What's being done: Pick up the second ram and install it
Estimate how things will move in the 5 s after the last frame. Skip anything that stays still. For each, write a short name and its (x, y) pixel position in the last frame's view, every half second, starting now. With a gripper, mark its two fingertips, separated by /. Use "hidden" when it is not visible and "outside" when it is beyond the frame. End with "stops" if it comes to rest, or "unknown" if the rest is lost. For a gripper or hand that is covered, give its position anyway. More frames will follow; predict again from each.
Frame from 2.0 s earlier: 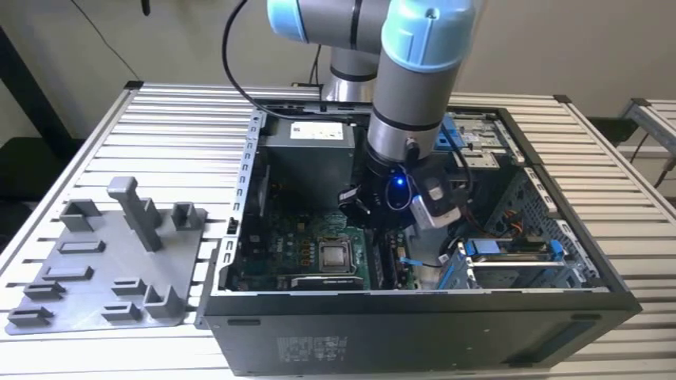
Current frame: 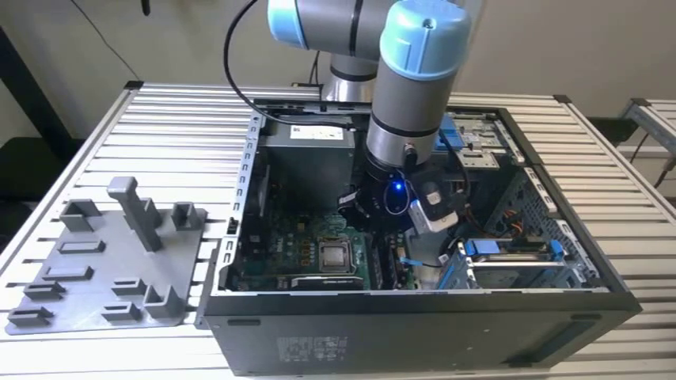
gripper: (378, 243)/(375, 243) (381, 243)/(373, 243) (383, 235)/(374, 235) (384, 230)/(376, 230) stops

